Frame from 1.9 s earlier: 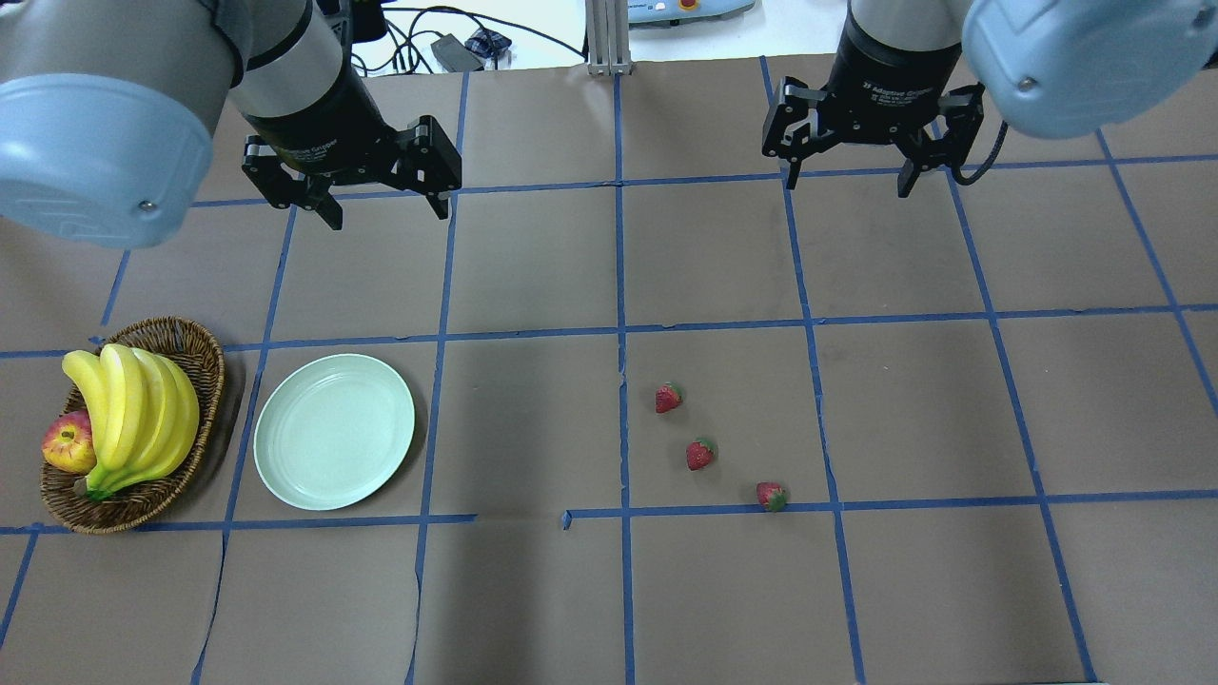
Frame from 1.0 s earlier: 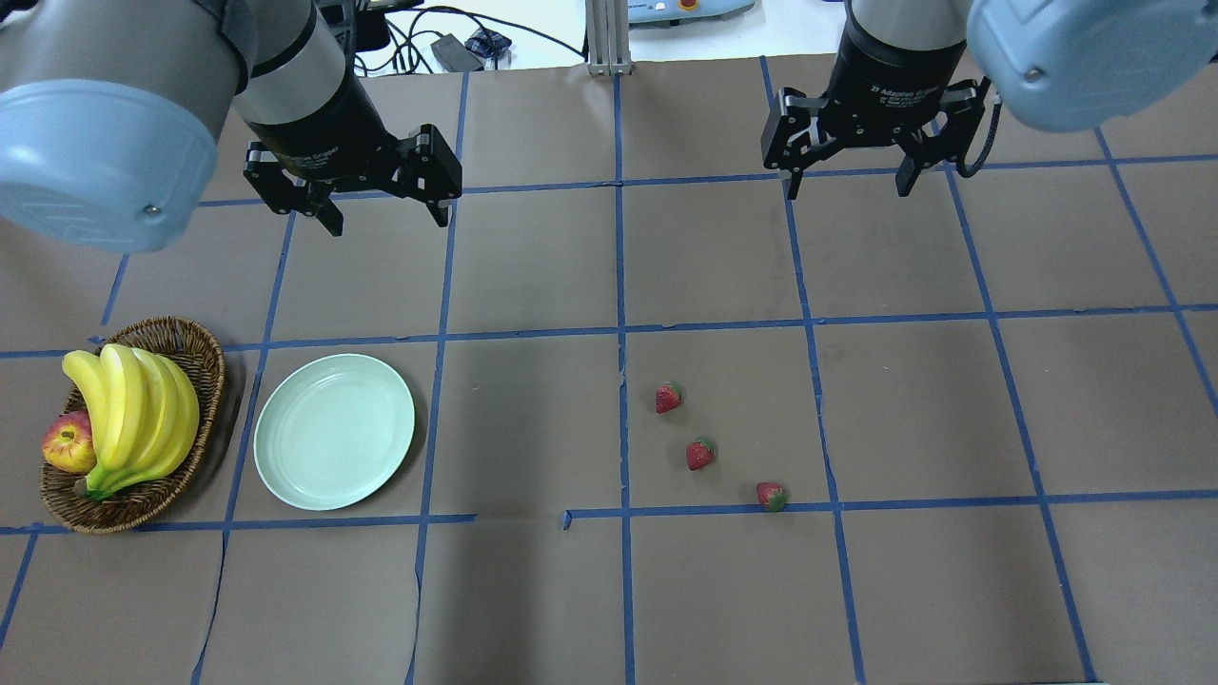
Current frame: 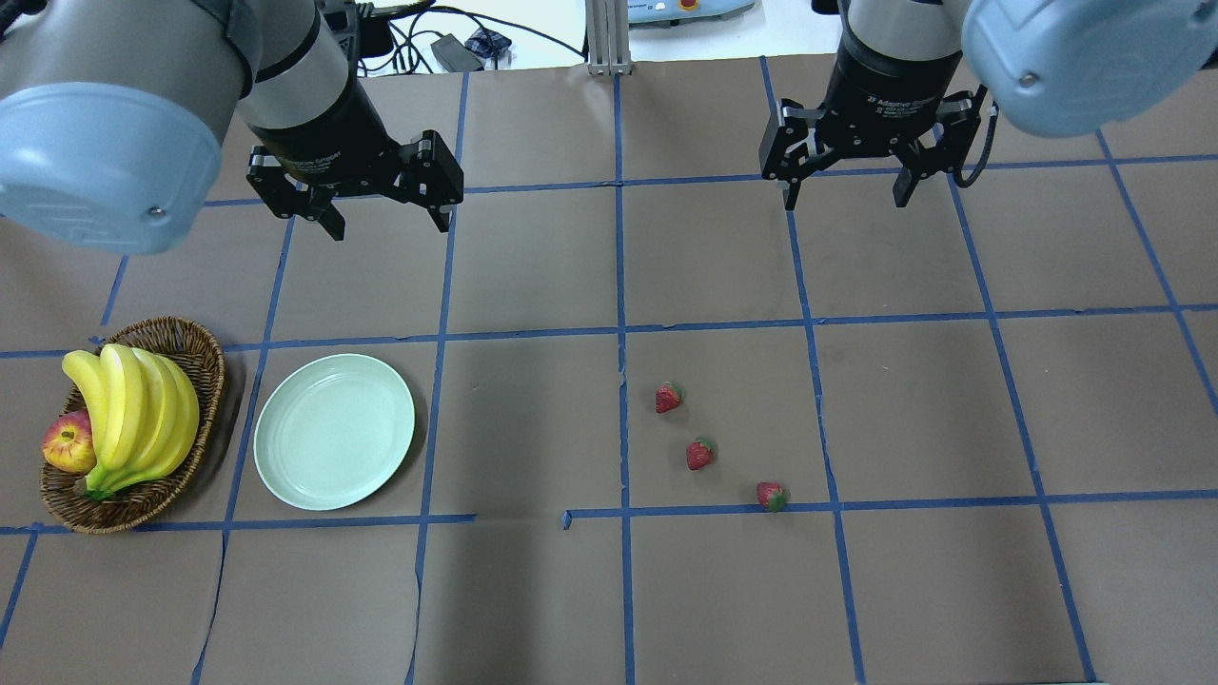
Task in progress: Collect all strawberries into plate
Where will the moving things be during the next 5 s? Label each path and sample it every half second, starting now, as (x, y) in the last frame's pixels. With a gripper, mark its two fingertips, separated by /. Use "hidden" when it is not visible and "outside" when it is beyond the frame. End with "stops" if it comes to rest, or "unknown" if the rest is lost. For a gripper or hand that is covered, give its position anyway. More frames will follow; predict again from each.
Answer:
red strawberry: (771, 497) (771, 497) (771, 497) (771, 497) (771, 497) (770, 497) (758, 470) (694, 409) (589, 380) (507, 390) (478, 408)
robot's right gripper: (792, 202)/(894, 200) (791, 206)/(893, 203) (768, 321)/(858, 315) (727, 435)/(801, 424) (731, 493)/(801, 477) (743, 501)/(796, 488) (750, 479)/(774, 474) (687, 392)/(712, 390) (572, 374)/(596, 377) (502, 386)/(529, 389) (528, 400)/(597, 398)

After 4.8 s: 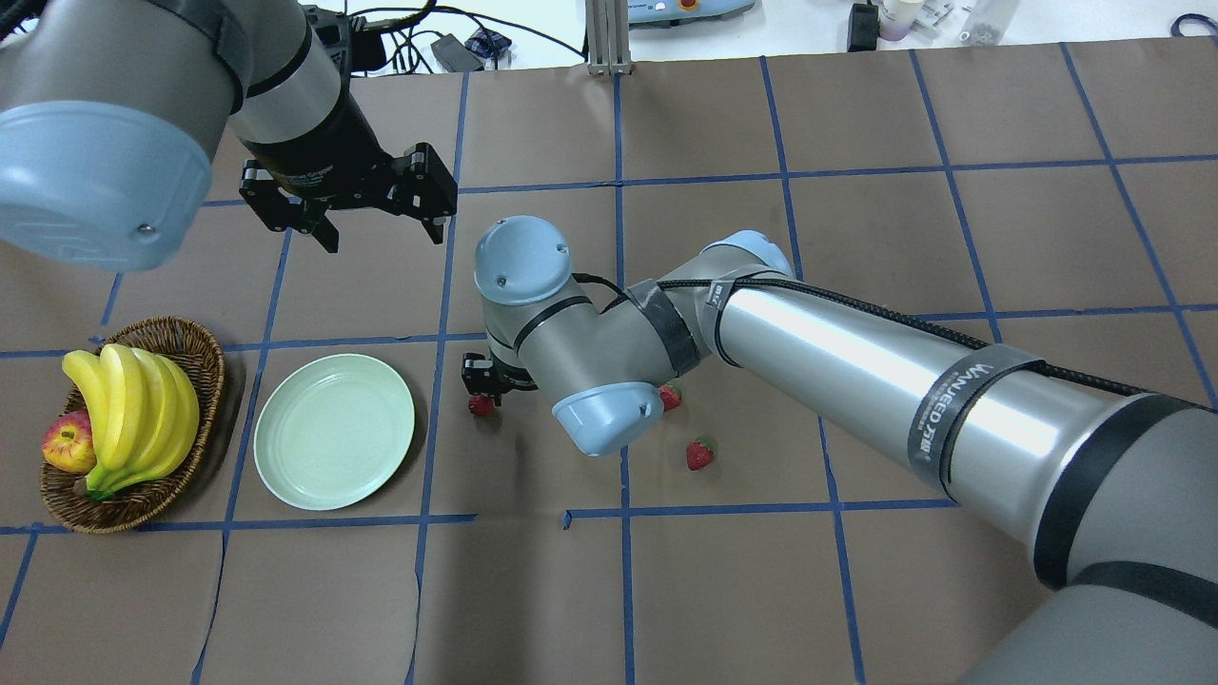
red strawberry: (668, 398) (668, 398) (668, 398) (662, 395) (639, 384) (601, 382) (560, 396) (552, 403) stops
red strawberry: (700, 455) (700, 455) (700, 455) (700, 455) (700, 455) (700, 455) (700, 455) (700, 455) (700, 455) (700, 455) (675, 429)
robot's right gripper: (508, 399)/(558, 401) (594, 400)/(666, 391) (627, 398)/(693, 386) (643, 401)/(698, 391) (656, 398)/(681, 394) (589, 377)/(614, 378) (546, 399)/(577, 401) (600, 408)/(670, 402) (669, 438)/(737, 426) (680, 459)/(735, 450) (685, 450)/(711, 447)

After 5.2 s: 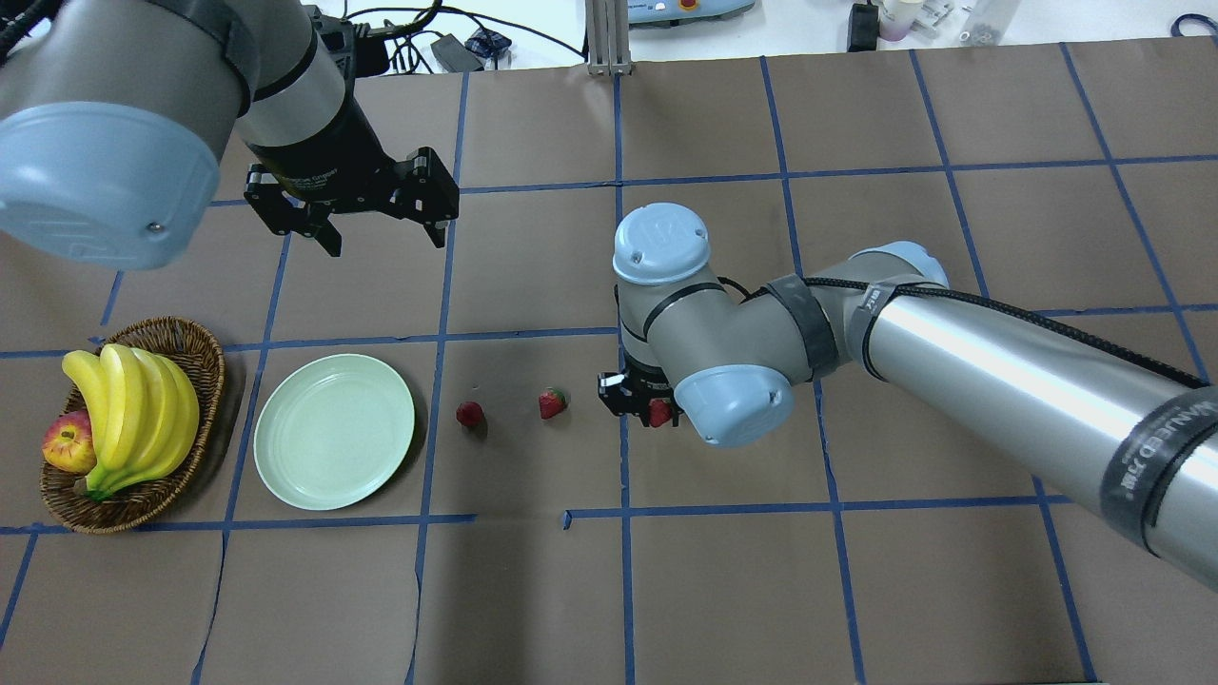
red strawberry: (658, 411) (607, 395) stops
robot's left gripper: (341, 248)/(437, 238) (339, 246)/(435, 236) (338, 246)/(433, 236) (335, 241)/(431, 230) (333, 237)/(430, 226) (336, 241)/(432, 230) (339, 245)/(434, 235) (347, 252)/(441, 242) (397, 336)/(475, 328) (423, 407)/(489, 402) (446, 412)/(480, 411)
robot's right gripper: (648, 421)/(674, 420) (594, 401)/(621, 404) (599, 379)/(668, 383) (698, 341)/(774, 341) (765, 319)/(845, 313) (812, 225)/(902, 221) (839, 208)/(937, 200) (848, 232)/(947, 223) stops

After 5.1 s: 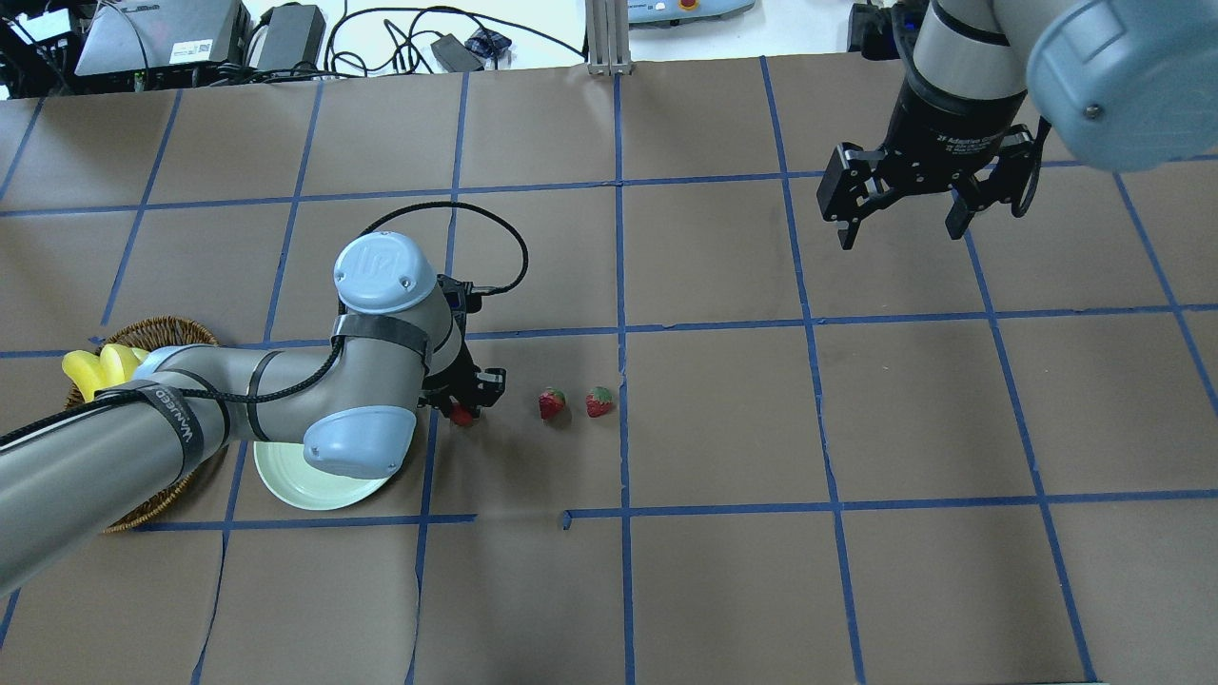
red strawberry: (461, 413) (409, 383) (366, 434) (347, 480) stops
red strawberry: (552, 403) (552, 403) (552, 403) (552, 403) (552, 403) (538, 399) (510, 386) (449, 395) (372, 417) (333, 430) (336, 431)
robot's left gripper: (449, 410)/(476, 409) (404, 378)/(429, 380) (351, 413)/(389, 421) (398, 380)/(470, 381) (483, 384)/(550, 379) (510, 396)/(562, 394) (504, 381)/(529, 382) (372, 390)/(397, 396) (346, 398)/(399, 405) (458, 375)/(528, 372) (544, 393)/(608, 387)

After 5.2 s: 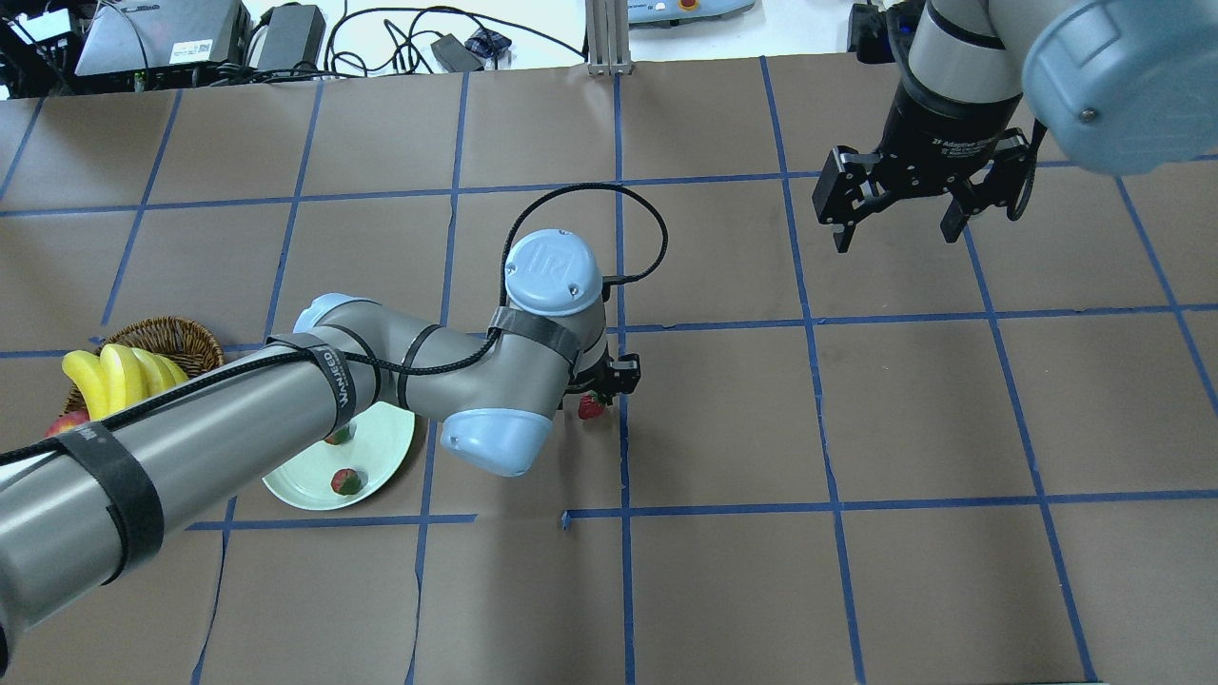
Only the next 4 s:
red strawberry: (592, 403) (564, 390) (481, 395) (364, 413) (362, 427) (363, 442) stops
robot's left gripper: (554, 400)/(613, 394) (572, 399)/(597, 398) (455, 371)/(479, 373) (351, 414)/(378, 419) (372, 369)/(445, 374) (382, 236)/(471, 236) (321, 211)/(415, 200) (311, 210)/(405, 200) (305, 206)/(399, 202)
robot's right gripper: (843, 244)/(943, 235) (844, 245)/(944, 235) (845, 244)/(944, 235) (845, 244)/(944, 235) (844, 244)/(944, 235) (844, 244)/(944, 235) (843, 231)/(942, 221) (842, 208)/(941, 198) (846, 201)/(946, 189)

